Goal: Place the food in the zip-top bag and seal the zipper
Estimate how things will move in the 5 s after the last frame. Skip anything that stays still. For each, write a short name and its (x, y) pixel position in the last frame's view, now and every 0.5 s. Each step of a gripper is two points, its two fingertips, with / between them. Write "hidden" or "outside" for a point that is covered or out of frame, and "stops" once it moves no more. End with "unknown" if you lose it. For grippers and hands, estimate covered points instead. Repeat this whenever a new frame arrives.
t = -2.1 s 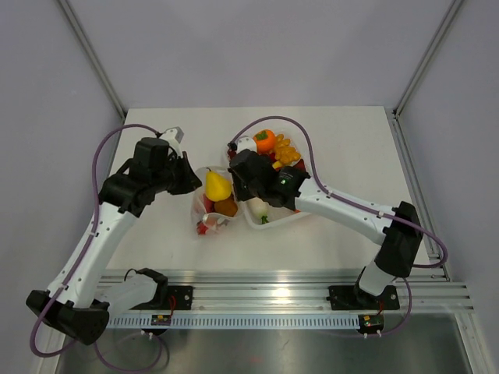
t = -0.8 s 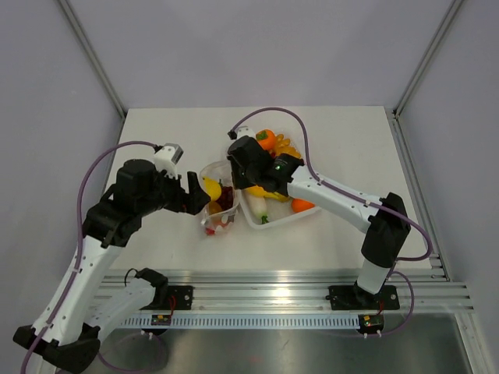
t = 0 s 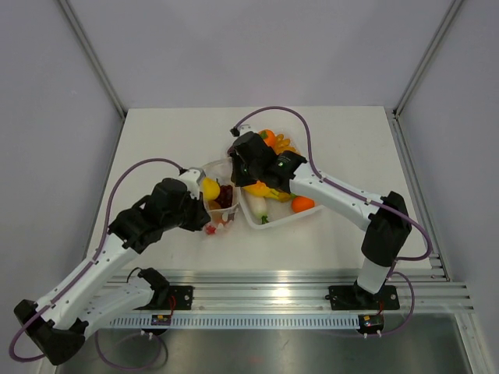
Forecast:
clear polka-dot zip-top bag with food: (219, 196) (211, 195) (208, 195) (208, 194) (210, 193) (212, 192) (227, 197) (240, 212) (242, 217) stops
white basket of toy fruit and vegetables: (276, 181) (276, 181) (276, 181) (279, 181) (298, 165) (307, 161) stops
robot's left gripper: (208, 217)/(209, 218) (198, 197)/(199, 198) (198, 187)/(199, 187) (199, 186)/(200, 186) (203, 186)/(204, 186) (207, 186)/(208, 186) (223, 186)/(223, 186) (233, 199)/(234, 200) (237, 205)/(237, 206) (237, 207)/(238, 207) (234, 195)/(242, 214)
robot's right gripper: (233, 179)/(233, 179) (233, 179)/(250, 175) (306, 162)/(327, 164) (314, 183)/(327, 185) (335, 182)/(337, 183) (338, 185)/(357, 190) (331, 159)/(354, 161) (285, 175)/(302, 163) (253, 192)/(266, 173) (242, 189)/(253, 171) (250, 184)/(250, 184)

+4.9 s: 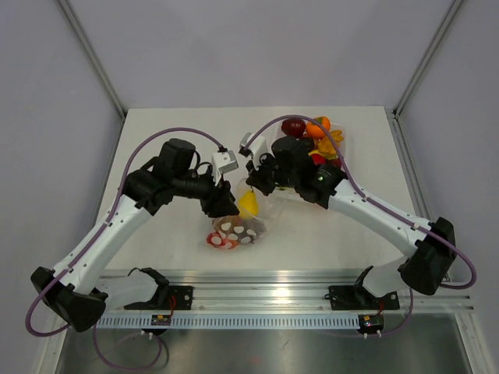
robot's left gripper: (236, 201)/(240, 211) (224, 196)/(233, 213) (221, 208)/(228, 220) (227, 210)/(230, 216) (229, 211)/(229, 211) (230, 207)/(230, 207) (231, 205)/(231, 205) (231, 206)/(231, 206) (229, 208)/(229, 208) (227, 208)/(227, 208) (225, 203)/(228, 209)
robot's right gripper: (247, 181)/(247, 181) (251, 185)/(251, 185) (250, 185)/(250, 185) (249, 185)/(249, 185) (247, 193)/(257, 176) (239, 198)/(242, 180) (232, 208)/(232, 190) (229, 202)/(229, 199) (229, 202)/(229, 202) (239, 206)/(239, 206) (253, 207)/(253, 207)

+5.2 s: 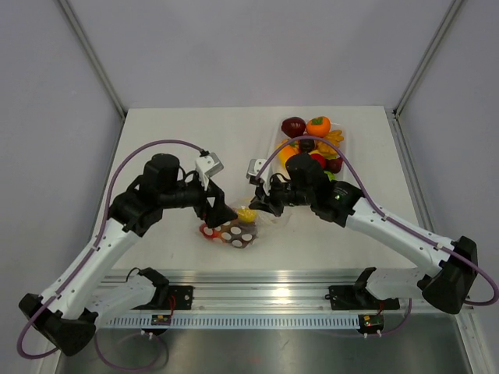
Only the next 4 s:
clear polka-dot zip-top bag with food: (239, 224) (239, 224) (240, 224) (243, 223) (246, 216) (232, 207) (227, 200) (226, 169) (231, 168)
robot's left gripper: (225, 194)/(238, 215) (235, 195)/(243, 210) (242, 202)/(242, 202) (233, 197)/(233, 197) (221, 186)/(221, 186) (198, 169)/(198, 169) (194, 164)/(194, 164) (198, 130)/(198, 130) (161, 117)/(183, 109)
robot's right gripper: (250, 204)/(250, 204) (248, 202)/(248, 202) (247, 203)/(247, 203) (249, 200)/(249, 200) (254, 202)/(254, 202) (263, 206)/(263, 206) (265, 208)/(265, 208) (253, 184)/(253, 184) (234, 187)/(253, 168)

